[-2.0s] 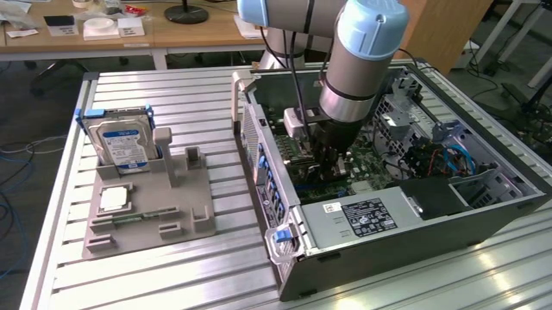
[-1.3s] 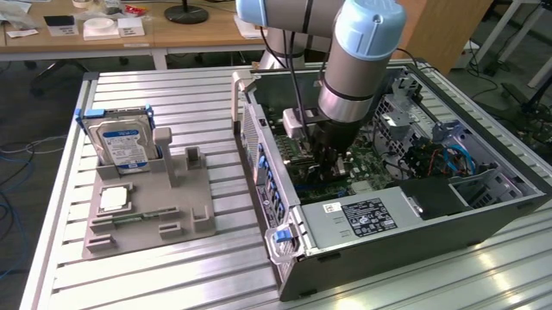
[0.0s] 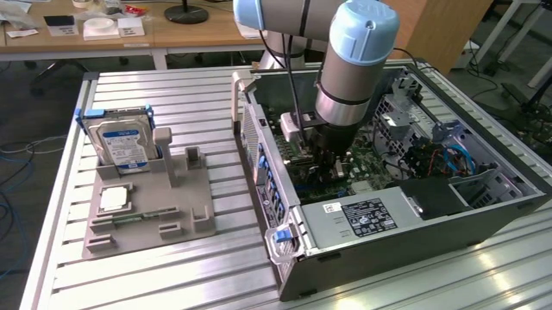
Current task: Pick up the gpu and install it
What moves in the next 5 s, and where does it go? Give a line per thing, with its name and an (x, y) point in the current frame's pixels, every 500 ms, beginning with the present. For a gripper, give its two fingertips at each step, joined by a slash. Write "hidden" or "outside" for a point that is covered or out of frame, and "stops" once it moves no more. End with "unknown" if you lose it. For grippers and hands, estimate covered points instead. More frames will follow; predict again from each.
gripper: (316, 177)/(319, 184) (316, 175)/(321, 185) (318, 172)/(322, 182) (320, 166)/(325, 177) (323, 160)/(327, 171) (325, 155)/(330, 165) (328, 149)/(333, 160) (329, 149)/(333, 158) (331, 153)/(331, 154) stops

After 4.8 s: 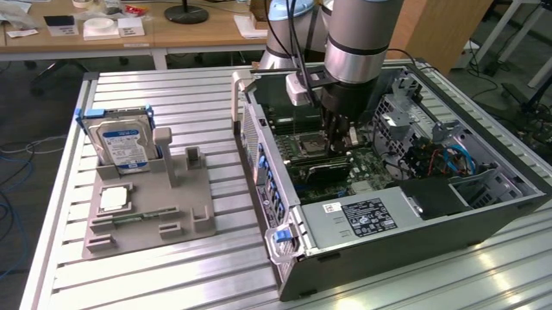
gripper: (331, 153)/(331, 154) (331, 153)/(331, 154) (331, 153)/(331, 154) (325, 155)/(325, 155) (318, 156)/(318, 156) (318, 159)/(318, 159) (314, 160)/(314, 160) (310, 162)/(310, 163) (305, 164)/(305, 164) (302, 166)/(303, 166) (301, 167)/(301, 167)

